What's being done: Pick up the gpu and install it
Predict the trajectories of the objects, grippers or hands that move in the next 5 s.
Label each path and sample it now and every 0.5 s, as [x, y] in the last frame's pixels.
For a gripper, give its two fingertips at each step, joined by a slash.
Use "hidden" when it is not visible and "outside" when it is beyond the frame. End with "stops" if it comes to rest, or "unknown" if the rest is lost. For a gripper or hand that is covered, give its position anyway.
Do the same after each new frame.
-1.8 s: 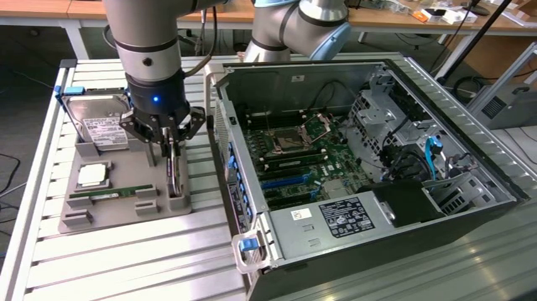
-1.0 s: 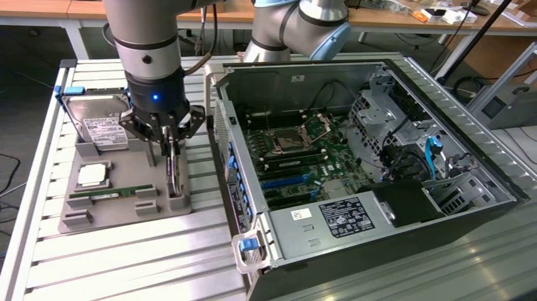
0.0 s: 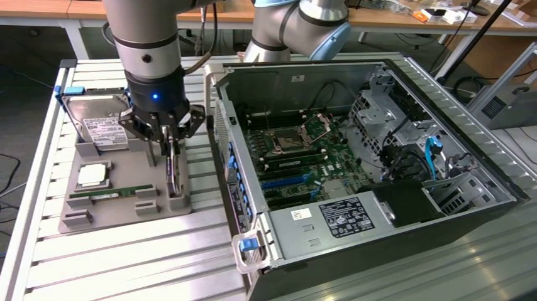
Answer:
gripper: [176, 150]/[166, 151] [176, 149]/[166, 150] [176, 149]/[166, 150] [176, 148]/[166, 149] [175, 147]/[166, 148] [175, 146]/[165, 147] [175, 146]/[165, 147] [175, 145]/[165, 146] [174, 140]/[164, 141] stops

